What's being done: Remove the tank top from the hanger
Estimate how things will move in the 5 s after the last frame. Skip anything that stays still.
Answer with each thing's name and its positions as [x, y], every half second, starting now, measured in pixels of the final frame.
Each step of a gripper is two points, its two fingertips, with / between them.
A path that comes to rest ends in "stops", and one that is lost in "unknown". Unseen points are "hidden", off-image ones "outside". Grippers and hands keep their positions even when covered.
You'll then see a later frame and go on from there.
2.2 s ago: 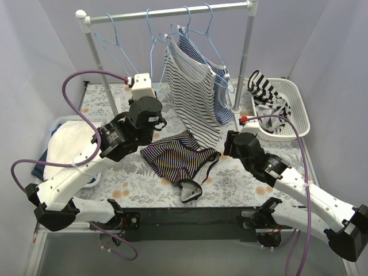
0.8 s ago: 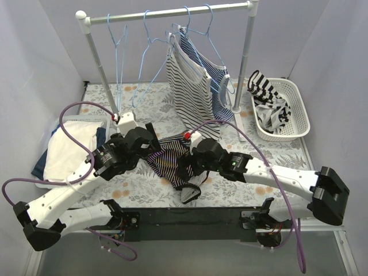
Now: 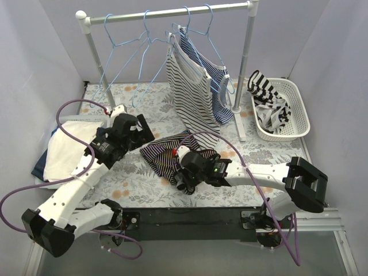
dark striped tank top: [178, 159] [177, 155] [177, 156] [182, 157] [212, 147] [244, 119] [266, 110] [286, 102] [281, 105] [276, 108] [276, 108]
robot's left gripper: [131, 143]/[152, 134] [129, 143]/[148, 133] [128, 142]/[147, 132] [128, 145]/[147, 135] [135, 151]/[154, 143] [143, 152]/[162, 146] [145, 150]/[164, 144] [147, 149]/[166, 143] [148, 148]/[167, 143] [150, 145]/[169, 140] [151, 144]/[170, 139]
robot's right gripper: [184, 180]/[184, 180] [169, 158]/[179, 150] [167, 164]/[177, 154] [180, 164]/[180, 164] [223, 142]/[223, 142] [257, 119]/[257, 119] [278, 115]/[278, 115] [301, 101]/[301, 101] [276, 113]/[280, 115] [265, 102]/[285, 105] [223, 74]/[244, 68]

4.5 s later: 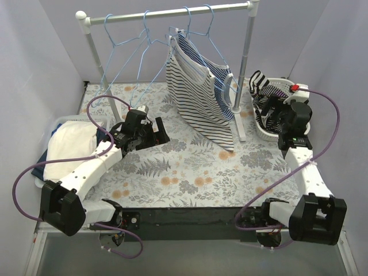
blue striped tank top: [208, 77] [208, 76] [209, 71] [215, 70] [219, 70] [219, 70] [219, 70] [218, 72] stops
light blue wire hanger: [151, 60] [151, 60] [155, 60] [155, 60] [155, 60] [156, 60] [160, 59] [166, 59] [171, 57] [178, 55] [181, 55]
robot's left gripper: [150, 145]/[169, 140] [151, 144]/[170, 139] [150, 143]/[169, 138] [149, 143]/[168, 138] [149, 144]/[168, 139] [147, 143]/[166, 138] [165, 118]/[184, 116] [181, 113]/[201, 113] [185, 110]/[205, 109] [201, 95]/[221, 95] [203, 84]/[224, 81]
robot's right gripper: [265, 102]/[285, 105] [223, 74]/[244, 67] [230, 69]/[250, 65] [245, 66]/[267, 65] [247, 66]/[269, 65] [249, 66]/[270, 65] [244, 71]/[266, 70] [238, 77]/[260, 74] [236, 75]/[260, 72] [242, 94]/[267, 93] [238, 126]/[261, 125]

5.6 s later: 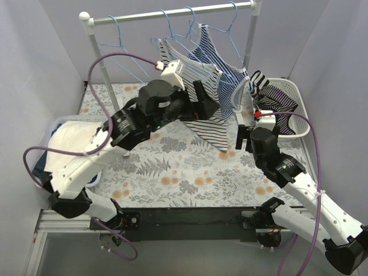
white tank top with black stripes: [195, 98] [195, 98] [192, 96] [191, 95] [192, 95] [201, 90] [200, 91] [196, 95] [196, 97] [199, 97] [199, 98]
blue striped tank top: [219, 74] [218, 74] [218, 75] [217, 75] [217, 75] [219, 74] [220, 82] [219, 89] [217, 93] stops
light blue wire hanger: [193, 54] [193, 54] [190, 55] [190, 55] [191, 55] [206, 56] [212, 55] [209, 54] [208, 54] [212, 55] [213, 56]
light blue wire hanger: [182, 56] [181, 55] [179, 55] [178, 55] [178, 55] [191, 54] [200, 54] stops
robot's left gripper: [197, 106]/[219, 104] [236, 75]/[257, 77] [222, 89]/[246, 89] [194, 78]/[220, 75] [209, 77]/[234, 74] [211, 74]/[215, 73] [204, 72]/[206, 72] [194, 62]/[196, 61] [193, 57]/[195, 56] [188, 66]/[198, 65] [195, 69]/[205, 69]
robot's right gripper: [240, 136]/[263, 136] [240, 139]/[261, 140] [241, 142]/[263, 143] [240, 146]/[261, 147] [238, 145]/[259, 146] [238, 147]/[259, 148] [236, 149]/[257, 149] [234, 149]/[254, 149] stops

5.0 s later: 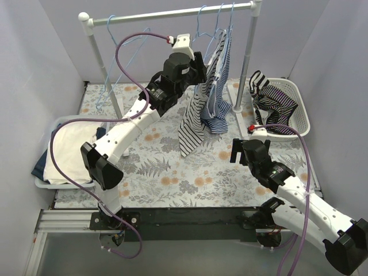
white tank top with black stripes: [199, 98] [199, 96] [197, 92] [196, 92] [195, 99] [190, 106] [195, 108] [200, 111] [205, 104] [210, 96] [208, 93]
blue striped tank top: [218, 93] [218, 92] [217, 94] [216, 95] [215, 95] [214, 96] [220, 92] [226, 88] [228, 86] [229, 84] [227, 86]
light blue wire hanger: [213, 56] [210, 52] [200, 48] [193, 51] [189, 63] [179, 75] [191, 82] [202, 88] [208, 73] [214, 57] [208, 57]
light blue wire hanger: [200, 55] [203, 54] [197, 54] [192, 55] [192, 57] [186, 60] [185, 60] [185, 59] [194, 57] [204, 54] [203, 55]
robot's left gripper: [195, 69]/[205, 69] [202, 70]/[204, 70] [193, 67]/[195, 67] [188, 67]/[189, 67] [181, 85]/[183, 85] [166, 101]/[167, 101] [170, 111]/[172, 111] [193, 100]/[195, 100] [199, 81]/[200, 81] [208, 78]/[209, 78] [203, 80]/[204, 80]

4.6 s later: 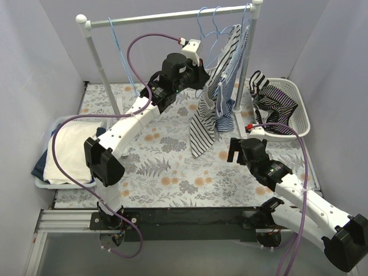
white tank top with black stripes: [210, 95] [208, 93] [205, 95] [201, 96] [201, 100] [198, 108] [194, 112] stops
blue striped tank top: [229, 83] [226, 87] [223, 89] stops
light blue wire hanger: [214, 56] [206, 57] [200, 62] [196, 65] [196, 72] [192, 96] [187, 114] stops
light blue wire hanger: [205, 53] [202, 55] [200, 56] [197, 57] [197, 58] [182, 54] [169, 52] [172, 55] stops
robot's left gripper: [208, 77]/[210, 77] [198, 80]/[199, 80] [190, 84]/[192, 84] [185, 87]/[187, 88] [186, 92]/[187, 93] [178, 96]/[192, 101] [158, 84]/[182, 90] [168, 85]/[191, 88] [170, 78]/[193, 83] [140, 86]/[164, 92] [150, 69]/[174, 76]
robot's right gripper: [230, 151]/[249, 152] [230, 151]/[249, 152] [229, 152]/[248, 152] [226, 152]/[246, 152] [216, 144]/[234, 142] [217, 144]/[235, 142] [217, 145]/[235, 143] [218, 147]/[236, 145] [219, 149]/[237, 147] stops

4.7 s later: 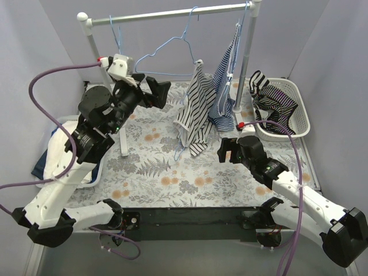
white tank top with black stripes: [194, 110] [194, 110] [194, 110] [194, 111] [190, 116] [187, 119] stops
light blue wire hanger: [188, 112] [188, 111] [188, 110] [186, 113] [179, 122] [177, 126] stops
light blue wire hanger: [171, 55] [173, 56] [175, 57] [177, 58] [174, 56] [166, 57] [155, 55] [153, 57] [152, 59] stops
robot's left gripper: [144, 75]/[170, 82] [154, 64]/[167, 68] [162, 63]/[164, 64] [165, 45]/[167, 46] [155, 59]/[157, 59] [148, 81]/[150, 81] [145, 89]/[147, 89] [135, 98]/[155, 95] [137, 106]/[156, 106] [161, 154]/[179, 154] [161, 158]/[177, 155]
robot's right gripper: [218, 151]/[236, 149] [218, 151]/[236, 149] [218, 151]/[236, 149] [218, 152]/[236, 150] [205, 138]/[221, 133] [197, 133]/[213, 127] [203, 136]/[221, 131] [211, 137]/[230, 134] [215, 139]/[234, 137] [219, 141]/[238, 140] [220, 143]/[240, 142]

